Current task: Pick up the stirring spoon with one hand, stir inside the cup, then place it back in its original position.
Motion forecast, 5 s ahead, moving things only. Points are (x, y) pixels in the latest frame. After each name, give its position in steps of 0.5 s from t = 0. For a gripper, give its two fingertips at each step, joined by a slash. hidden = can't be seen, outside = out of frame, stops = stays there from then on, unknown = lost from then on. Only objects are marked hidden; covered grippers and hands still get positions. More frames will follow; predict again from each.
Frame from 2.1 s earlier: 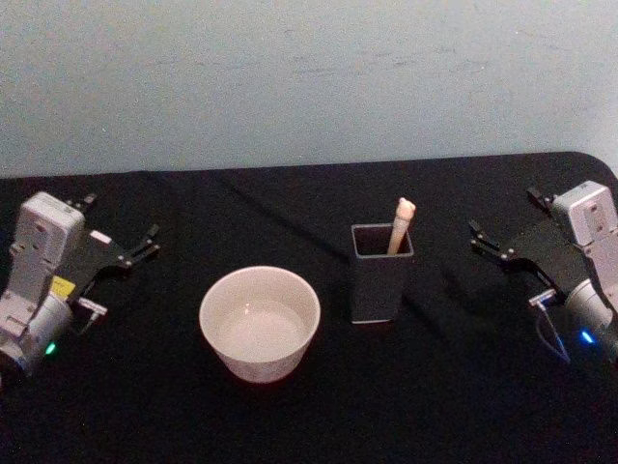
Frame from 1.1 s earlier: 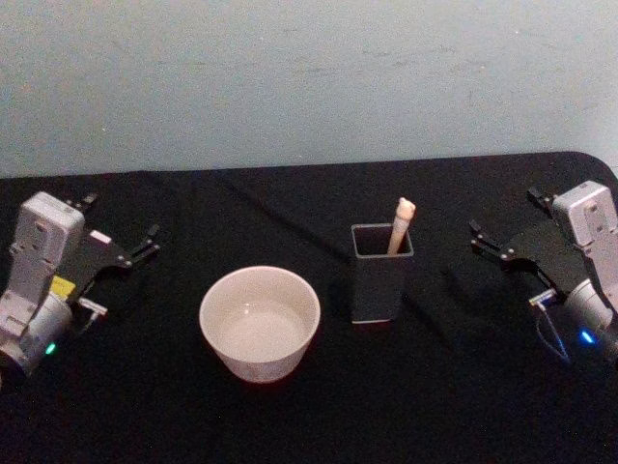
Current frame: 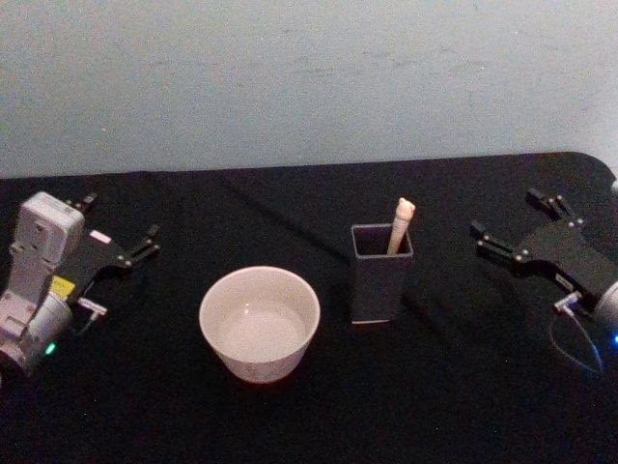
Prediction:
robot's right gripper: (479, 225)/(533, 194) (441, 258)/(487, 221) (404, 247)/(447, 214) (390, 223)/(434, 197) (384, 224)/(428, 199) (385, 224)/(429, 198) (386, 223)/(427, 198) (395, 216)/(418, 203) (403, 213)/(413, 208) stops

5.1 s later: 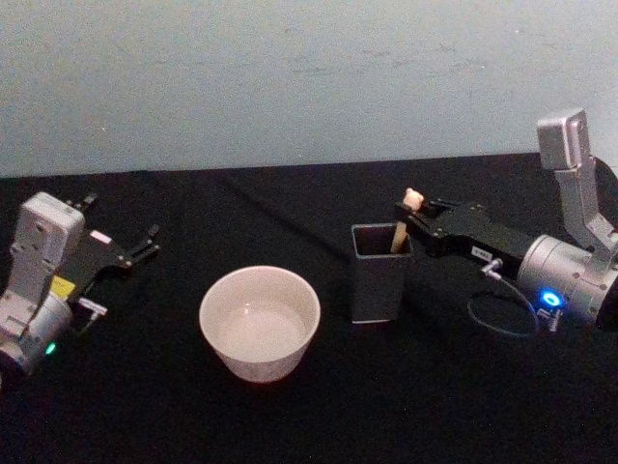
metal spoon with cream handle: (394, 250) (400, 224) (400, 183) (371, 183) (326, 215) (298, 254) (279, 291) (259, 297) (250, 280) (272, 262) (297, 282)
robot's right gripper: (402, 209)/(412, 203) (413, 179)/(423, 174) (420, 135)/(430, 130) (398, 104)/(408, 99) (335, 151)/(343, 145) (302, 211)/(310, 203) (279, 247)/(287, 237) (254, 257)/(261, 247) (243, 235)/(251, 226) (268, 216)/(277, 207) (293, 239)/(301, 229)

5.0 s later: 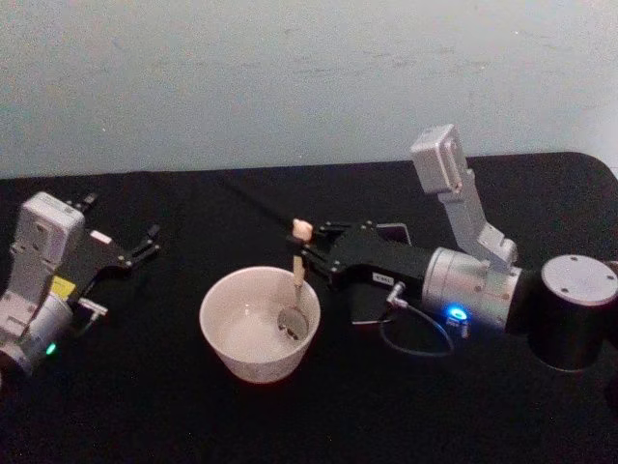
metal spoon with cream handle: (297, 282) (276, 306) (244, 294) (257, 263) (290, 274) (285, 304) (261, 290) (255, 262) (285, 273) (272, 304) (273, 288)
robot's right gripper: (293, 239)/(301, 229) (276, 269)/(283, 258) (240, 252)/(248, 241) (248, 221)/(257, 213) (283, 232)/(292, 223) (285, 266)/(292, 255) (247, 250)/(256, 240) (250, 221)/(259, 213) (280, 232)/(288, 223) (267, 265)/(275, 255) (244, 243)/(252, 233)

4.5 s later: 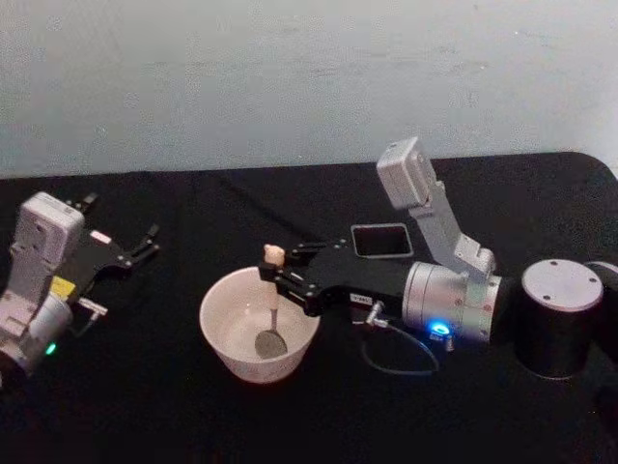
metal spoon with cream handle: (272, 304) (273, 288) (274, 273) (279, 284) (277, 286) (287, 254) (304, 207) (353, 171) (400, 158) (407, 178) (394, 205)
robot's right gripper: (267, 265)/(275, 255) (244, 243)/(252, 233) (263, 227)/(272, 218) (279, 242)/(288, 234) (273, 244)/(282, 235) (283, 214)/(292, 206) (311, 157)/(321, 152) (369, 117)/(378, 114) (416, 105)/(425, 103) (422, 124)/(431, 120) (404, 156)/(413, 152)

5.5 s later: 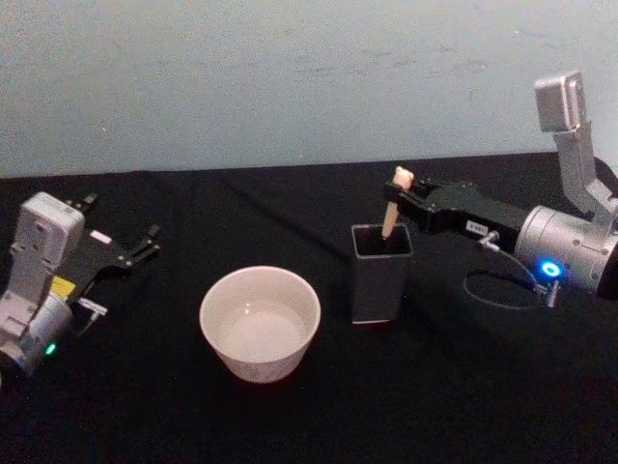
metal spoon with cream handle: (385, 234) (385, 247) (391, 249) (392, 251) (391, 253) stops
robot's right gripper: (393, 187)/(402, 182) (394, 206)/(403, 201) (401, 207)/(410, 202) (402, 208)/(411, 204) (402, 208)/(411, 204) (390, 212)/(418, 198) (389, 199)/(432, 181) (446, 125)/(506, 113) (451, 201)/(509, 187) stops

